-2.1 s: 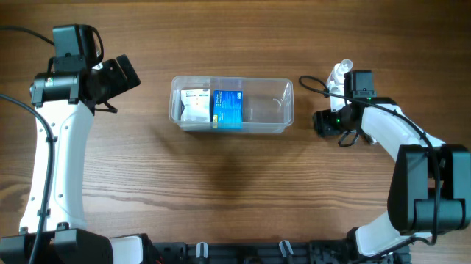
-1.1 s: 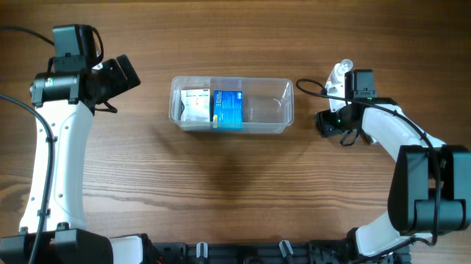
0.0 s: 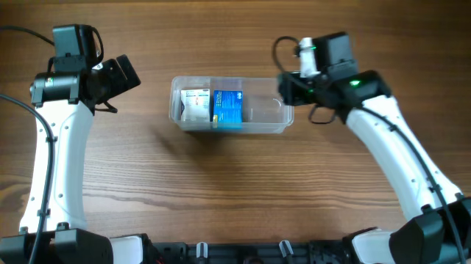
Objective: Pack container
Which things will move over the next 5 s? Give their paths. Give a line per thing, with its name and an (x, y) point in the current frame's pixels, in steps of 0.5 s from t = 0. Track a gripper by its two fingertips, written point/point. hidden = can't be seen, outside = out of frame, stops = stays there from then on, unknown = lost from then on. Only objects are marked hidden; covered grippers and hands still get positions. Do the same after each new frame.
robot's right gripper: (278, 88)/(299, 84) (234, 93)/(256, 89) (241, 97)/(262, 94) (246, 109)/(266, 106) (248, 107)/(269, 106) (246, 106)/(269, 104) (302, 77)/(333, 80) (390, 105)/(433, 112) (356, 128)/(389, 123) (353, 129)/(383, 122) (362, 125)/(375, 123)

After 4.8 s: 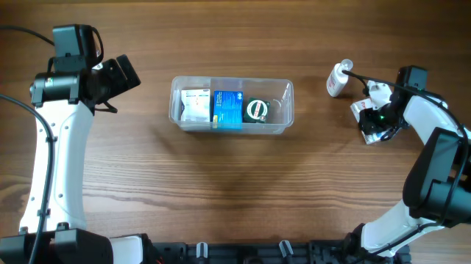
white Panadol box: (370, 121) (372, 117) hidden hidden hidden hidden hidden hidden (233, 103) stops
robot's right gripper: (361, 126)/(376, 123) (368, 114)/(380, 114) (350, 86)/(364, 81) (269, 85)/(281, 73) (234, 105)/(239, 92) (235, 110)/(236, 95) (232, 110)/(232, 96) (227, 113)/(231, 86) (226, 89)/(226, 88) (228, 103)/(228, 102) (228, 107)/(228, 107)

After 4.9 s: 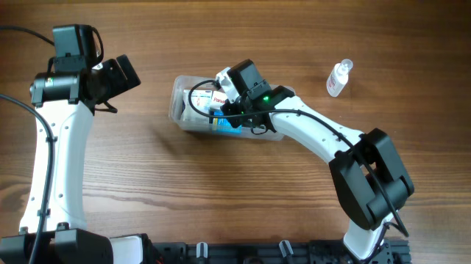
small white bottle with clear cap: (339, 78) (339, 78) (339, 78) (339, 78) (339, 78) (339, 78) hidden (293, 96) (288, 102) (283, 107) hidden
robot's right gripper: (228, 107)/(228, 107) (255, 80)/(255, 80) (340, 64)/(374, 66) (327, 69)/(363, 65) (332, 75)/(348, 73) (336, 77)/(344, 76) (337, 73)/(348, 74) (280, 99)/(290, 100) (281, 104)/(290, 105) (280, 97)/(290, 97) (276, 87)/(285, 86)

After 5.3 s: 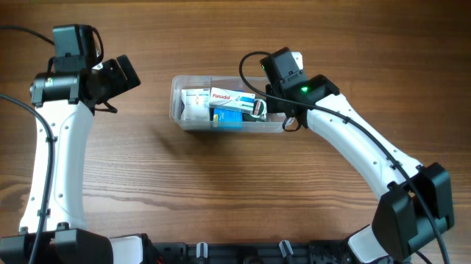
robot's right gripper: (280, 95)/(289, 95) (281, 97)/(290, 98) (277, 101)/(286, 101) (273, 100)/(282, 100) (267, 104)/(285, 104) (270, 86)/(293, 84) (318, 107)/(366, 101) (379, 214)/(423, 190) outside/(436, 245) outside/(453, 236) (322, 155)/(356, 133)

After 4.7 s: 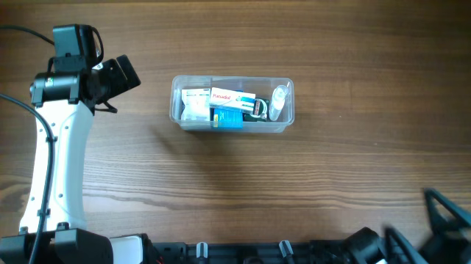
robot's left gripper: (93, 91)/(130, 75) (93, 91)/(130, 74) (93, 91)/(130, 75) (93, 91)/(130, 75) (93, 91)/(130, 75) (93, 91)/(130, 75) (103, 169)/(141, 154) (108, 136)/(146, 129) (121, 142)/(157, 139) (127, 138)/(166, 142) (114, 140)/(154, 139)
robot's right gripper: (387, 217)/(424, 183) (312, 146)/(344, 131) (315, 142)/(353, 129) stops

